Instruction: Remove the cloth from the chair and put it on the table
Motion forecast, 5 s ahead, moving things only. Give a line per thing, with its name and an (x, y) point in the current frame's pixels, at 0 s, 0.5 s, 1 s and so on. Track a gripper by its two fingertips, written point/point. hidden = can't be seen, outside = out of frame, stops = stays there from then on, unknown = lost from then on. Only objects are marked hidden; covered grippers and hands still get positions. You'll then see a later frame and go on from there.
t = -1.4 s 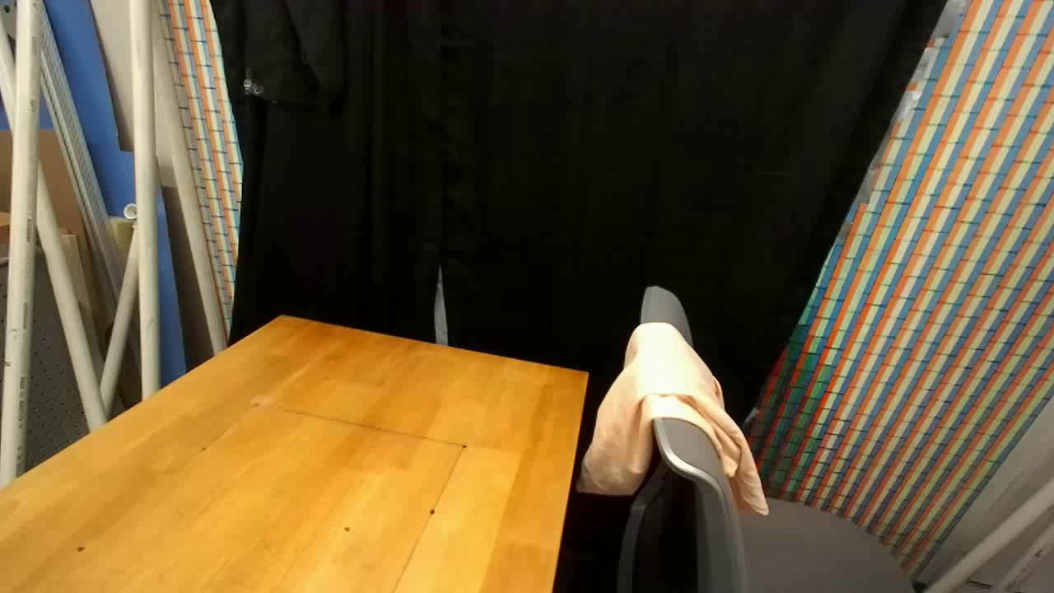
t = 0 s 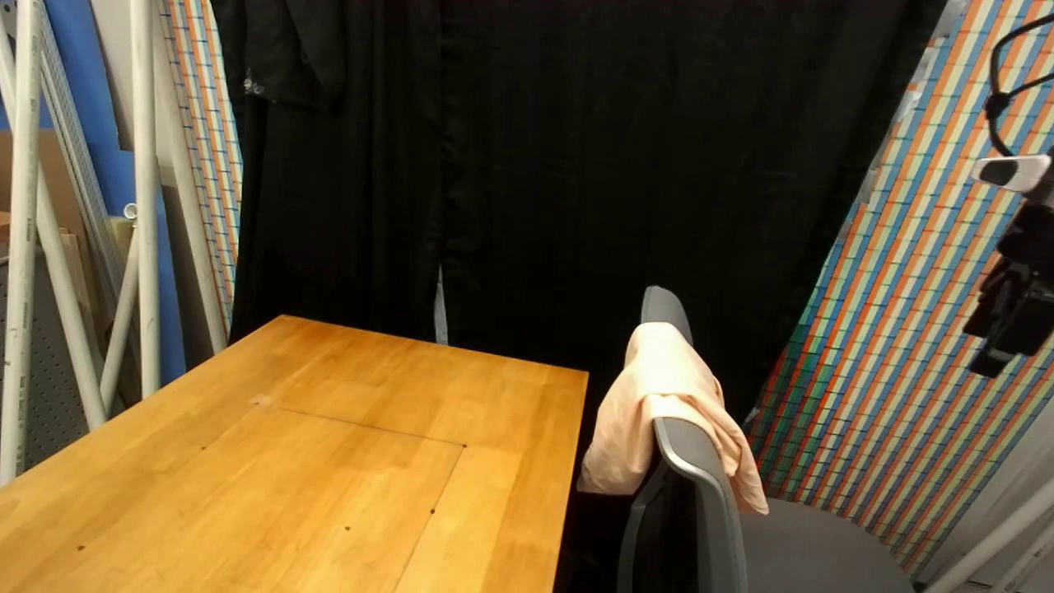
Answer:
peach cloth: (665, 415) (665, 415) (665, 415) (665, 416) (664, 418) (667, 416) (672, 413) (677, 410) (735, 429) (713, 511) (581, 533)
gripper: (974, 335)/(982, 373) (865, 320)/(882, 363) (784, 335)/(818, 382) (711, 343)/(751, 393) (655, 354)/(698, 401) (668, 384)/(690, 404) (682, 388)/(689, 395) (699, 356)/(708, 365) (742, 238)/(756, 251) (699, 383)/(717, 393) (537, 443)/(556, 451)

